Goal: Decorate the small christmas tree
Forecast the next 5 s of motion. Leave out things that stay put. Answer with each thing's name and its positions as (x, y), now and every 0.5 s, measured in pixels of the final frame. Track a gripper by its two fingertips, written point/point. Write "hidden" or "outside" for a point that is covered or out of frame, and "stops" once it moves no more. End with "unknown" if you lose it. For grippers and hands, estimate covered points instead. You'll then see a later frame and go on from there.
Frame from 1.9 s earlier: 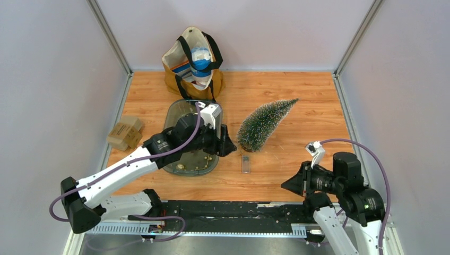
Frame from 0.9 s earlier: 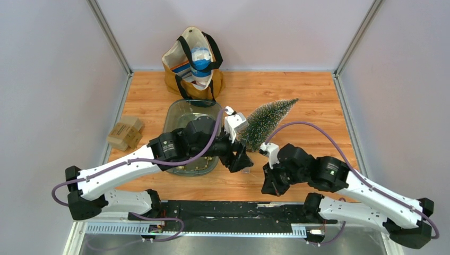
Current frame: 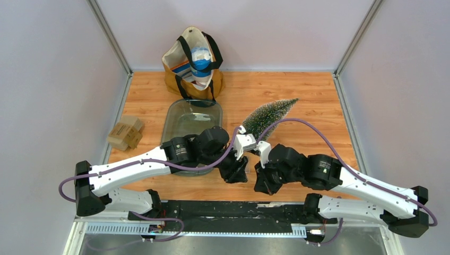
robot's left gripper: (244, 173)/(247, 181) (240, 175)/(240, 175) (212, 168)/(212, 168) (184, 144)/(184, 144) (177, 123)/(177, 123) (201, 89)/(201, 89) (225, 78)/(225, 78) (247, 77)/(247, 77) (256, 81)/(256, 81) stops
robot's right gripper: (255, 188)/(255, 188) (253, 187)/(255, 185) (266, 166)/(274, 160) (298, 157)/(309, 158) (291, 157)/(304, 158) (296, 152)/(309, 158) (294, 126)/(305, 134) (288, 112)/(297, 120) (275, 89)/(282, 98) (254, 81)/(261, 88) (255, 87)/(255, 88)

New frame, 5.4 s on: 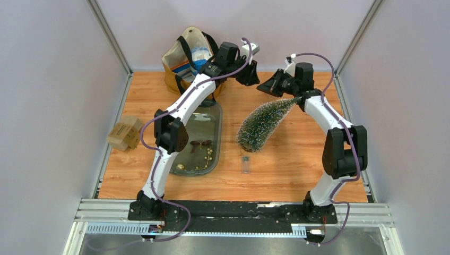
robot's left gripper: (256, 79)/(260, 82) (234, 72)/(245, 77) (231, 78)/(243, 85) (253, 111)/(266, 125) (250, 107)/(265, 119) stops
robot's right gripper: (259, 86)/(259, 86) (275, 89)/(275, 89) (288, 95)/(288, 95) (289, 101)/(289, 101) (286, 108)/(287, 108) (296, 105)/(301, 105) (289, 117)/(302, 120) (281, 122)/(293, 123) (269, 114)/(279, 114) (276, 116)/(276, 116) (287, 119)/(287, 119)

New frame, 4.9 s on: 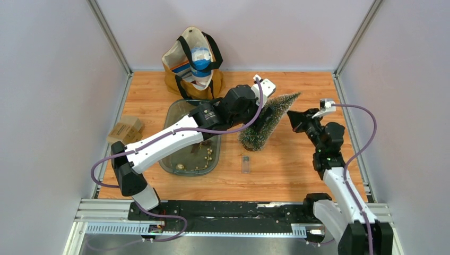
robot's left gripper: (252, 106)/(267, 119) (251, 106)/(266, 118) (252, 106)/(266, 119) (243, 108)/(258, 121) (247, 134)/(258, 144) (256, 137)/(267, 144) (262, 141)/(269, 146) (267, 143)/(267, 143) (261, 136)/(261, 136) (256, 130)/(256, 130) (252, 126)/(252, 126)
robot's right gripper: (288, 111)/(288, 111) (277, 141)/(277, 141) (266, 140)/(266, 140) (269, 131)/(269, 131) (268, 130)/(268, 130) (268, 131)/(268, 131) (268, 131)/(268, 131) (268, 132)/(268, 132) (272, 131)/(277, 134) (283, 115)/(296, 117) (282, 97)/(293, 99)

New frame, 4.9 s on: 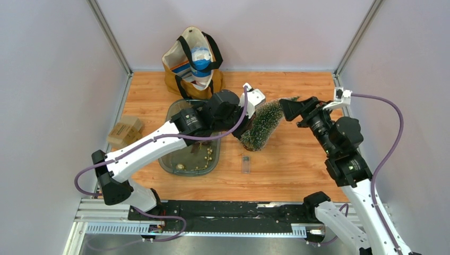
small frosted christmas tree: (265, 123) (265, 126) (266, 128) (266, 129) (266, 128) (266, 128) (267, 129) stops
robot's left gripper: (253, 127)/(253, 127) (251, 119)/(251, 119) (261, 117)/(261, 117) (261, 117)/(263, 120) (246, 108)/(256, 117) (245, 111)/(253, 120) (243, 110)/(253, 121) (237, 118)/(248, 128) (229, 122)/(241, 132) (224, 123)/(237, 130) (228, 133)/(240, 137)
robot's right gripper: (282, 99)/(295, 102) (285, 96)/(286, 96) (283, 98)/(284, 98) (285, 98)/(286, 98) (284, 97)/(286, 98) (283, 97)/(287, 98) (282, 97)/(288, 98) (287, 92)/(305, 93) (322, 92)/(345, 99) (309, 139)/(323, 150) (278, 163)/(281, 167)

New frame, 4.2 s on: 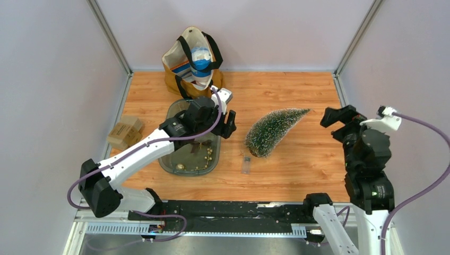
small frosted christmas tree: (272, 131) (271, 130) (270, 129) (269, 128) (268, 124) (267, 120) (265, 116) stops
robot's left gripper: (223, 121)/(236, 128) (227, 129)/(239, 134) (231, 134)/(242, 137) (235, 134)/(246, 137) (236, 130)/(247, 132) (231, 130)/(242, 132) (217, 127)/(232, 130) (196, 129)/(214, 130) (175, 135)/(193, 135) (166, 139)/(183, 136) (163, 140)/(181, 137)
robot's right gripper: (329, 108)/(350, 121) (292, 158)/(297, 163) (271, 159)/(273, 162) (262, 152)/(264, 155) (260, 141)/(263, 145) (264, 138)/(270, 144) (274, 139)/(285, 149) (291, 145)/(301, 154) (290, 144)/(300, 152) (285, 151)/(295, 156) (231, 165)/(248, 157)

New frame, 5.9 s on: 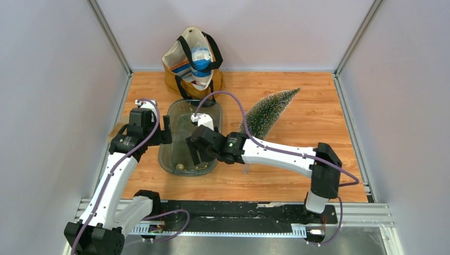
gold ball ornament: (180, 167) (180, 167) (180, 167) hidden (184, 166) (188, 164) (191, 164) stops
robot's left gripper: (149, 138)/(169, 136) (129, 143)/(149, 136) (125, 145)/(144, 136) (126, 145)/(145, 136) (127, 145)/(146, 136) (128, 144)/(147, 136) (129, 144)/(149, 136) stops
robot's right gripper: (194, 156)/(210, 149) (180, 163)/(193, 155) (177, 167)/(188, 157) (178, 170)/(188, 160) (179, 168)/(186, 161) (181, 159)/(187, 155) (181, 160)/(192, 153) (181, 157)/(194, 150) (184, 161)/(196, 155) (185, 163)/(197, 157) (188, 167)/(198, 162)

